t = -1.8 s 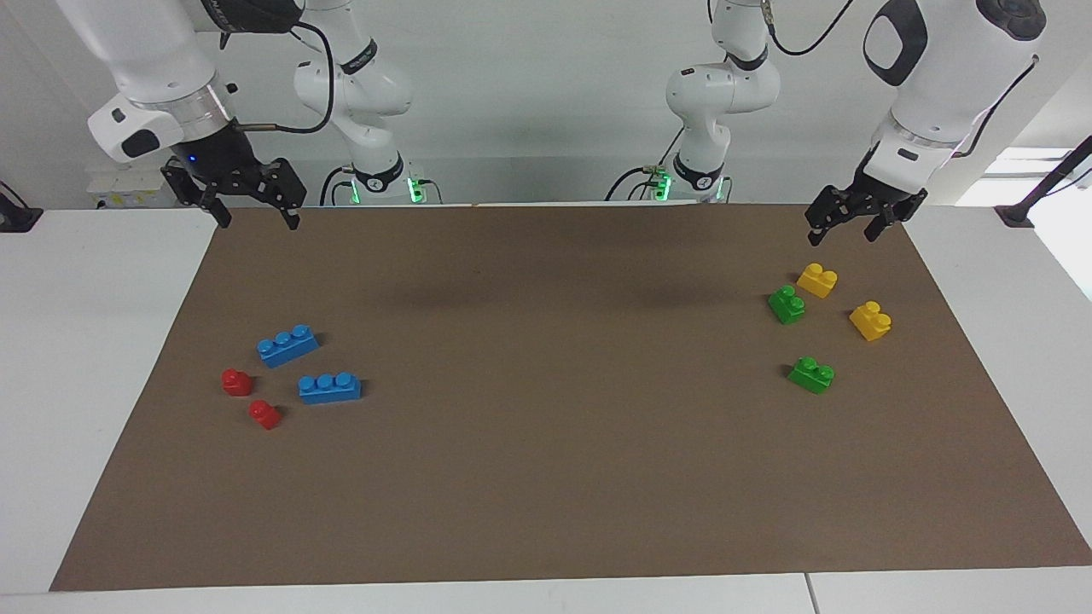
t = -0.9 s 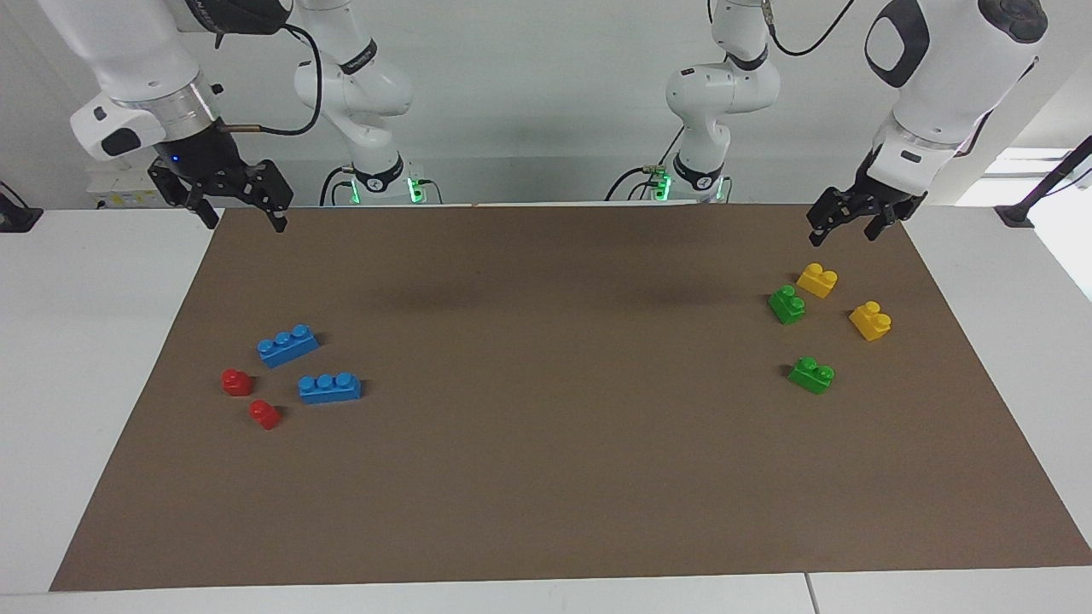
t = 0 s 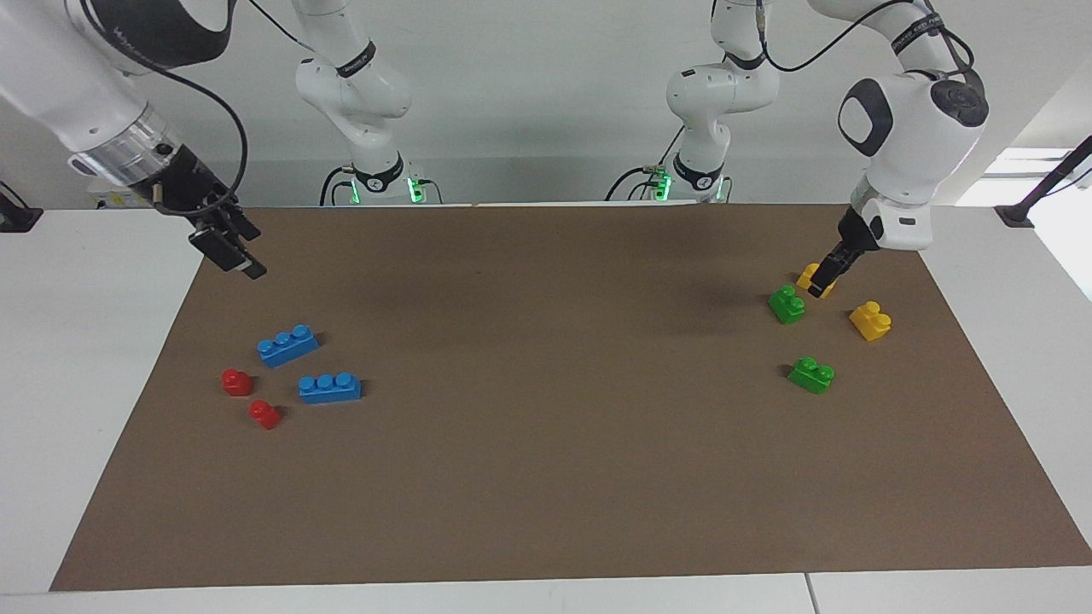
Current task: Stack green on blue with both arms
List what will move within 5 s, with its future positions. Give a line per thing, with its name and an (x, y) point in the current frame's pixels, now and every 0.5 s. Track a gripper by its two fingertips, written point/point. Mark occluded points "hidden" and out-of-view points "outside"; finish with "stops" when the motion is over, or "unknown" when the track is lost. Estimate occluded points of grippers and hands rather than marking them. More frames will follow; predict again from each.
long blue brick: (329, 389) (329, 389) (329, 389) (329, 389) (329, 389) (329, 389) (329, 389) (329, 389) (329, 390) (329, 393) (351, 397)
green brick: (810, 375) (810, 375) (810, 375) (810, 375) (810, 375) (810, 375) (810, 375) (810, 375) (805, 365) (791, 346) (776, 337)
robot's left gripper: (816, 308)/(839, 281) (815, 348)/(830, 317) (822, 371)/(828, 338) (820, 388)/(825, 354) (819, 397)/(824, 362) (818, 397)/(822, 365) (817, 394)/(820, 373) (818, 391)/(820, 378) (820, 384)/(821, 371) (800, 361)/(798, 347) (781, 350)/(776, 335)
robot's right gripper: (263, 250)/(261, 288) (289, 299)/(281, 343) (299, 326)/(293, 370) (303, 352)/(298, 395) (305, 368)/(301, 411) (318, 367)/(316, 408) (315, 362)/(313, 402) (314, 370)/(309, 410) (319, 375)/(314, 410) (319, 389)/(316, 406) (324, 396)/(323, 412)

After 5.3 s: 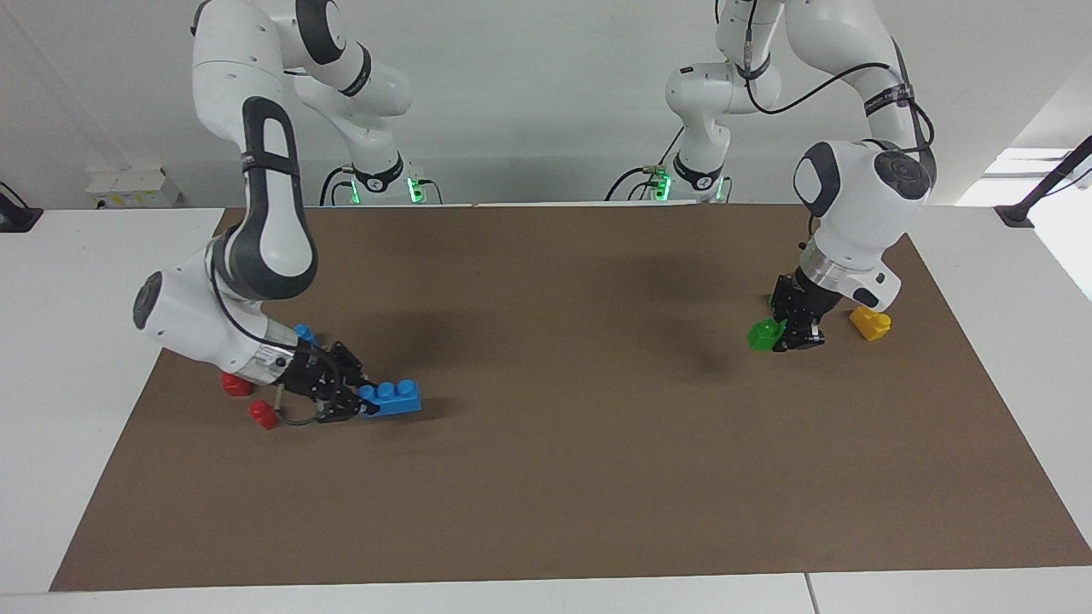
long blue brick: (391, 399) (502, 378) (550, 369) (580, 362) stops
green brick: (768, 336) (758, 334) (712, 325) (661, 314) (631, 311) (606, 316) (588, 326) (581, 334) (584, 338) (591, 344) (592, 348)
robot's left gripper: (781, 350)/(775, 335) (774, 349)/(768, 334) (715, 340)/(709, 325) (674, 328)/(669, 313) (643, 322)/(639, 307) (613, 331)/(609, 318) (597, 340)/(593, 327) (594, 348)/(590, 335) (597, 350)/(592, 336) (603, 354)/(598, 341) (603, 358)/(598, 345)
robot's right gripper: (374, 395)/(373, 411) (486, 374)/(486, 391) (567, 356)/(567, 372) stops

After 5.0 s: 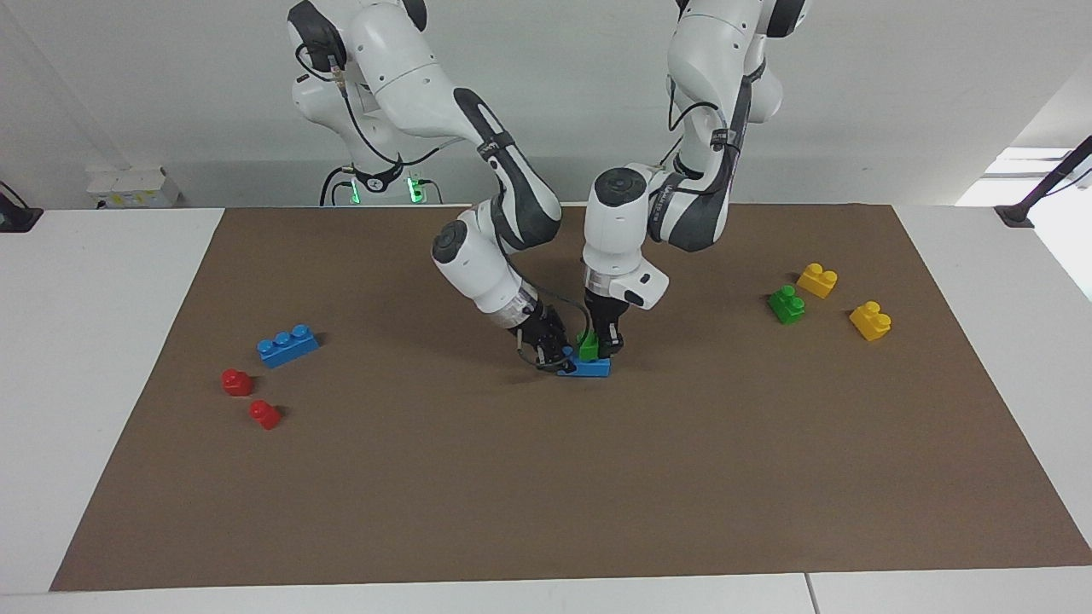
robot's left gripper: (604, 358)/(599, 345) (603, 361)/(599, 348) (602, 364)/(599, 351) (618, 375)/(609, 340) (642, 365)/(633, 329) (708, 382)/(704, 343) (746, 385)/(758, 349) (779, 377)/(810, 352) (800, 357)/(843, 344) (807, 329)/(855, 320) (809, 296)/(861, 290)
robot's right gripper: (572, 357)/(573, 370) (572, 357)/(573, 371) (572, 357)/(573, 371) (572, 356)/(573, 371) (565, 347)/(564, 384) (526, 344)/(523, 386) (416, 333)/(428, 371) (312, 319)/(351, 334) (256, 267)/(310, 273) (239, 235)/(298, 241) (235, 235)/(294, 242)

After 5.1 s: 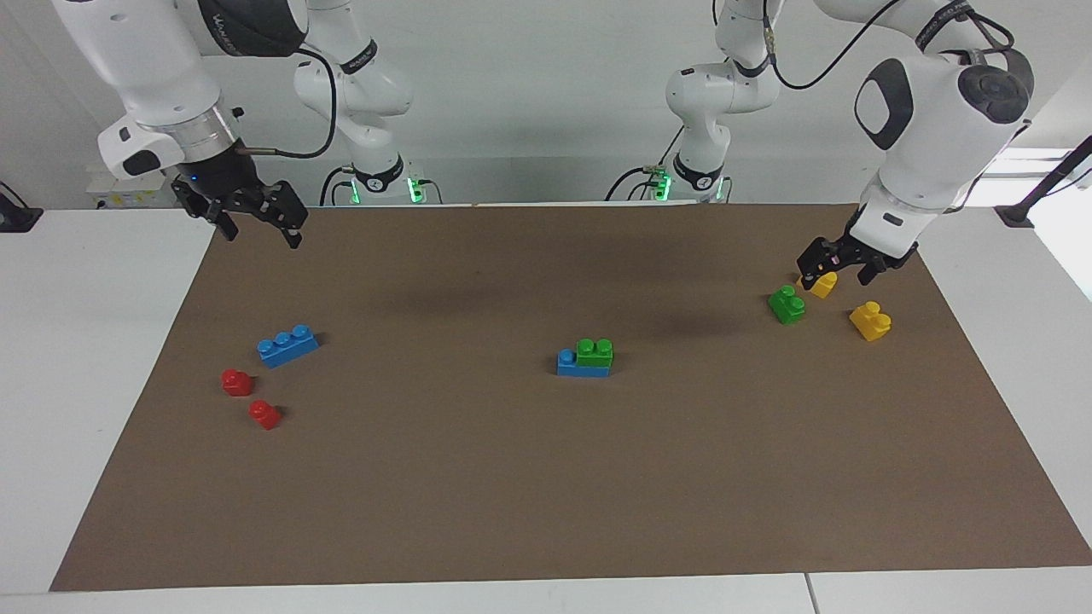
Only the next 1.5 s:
robot's left gripper: (810, 288)/(862, 282) (810, 263)/(863, 259) stops

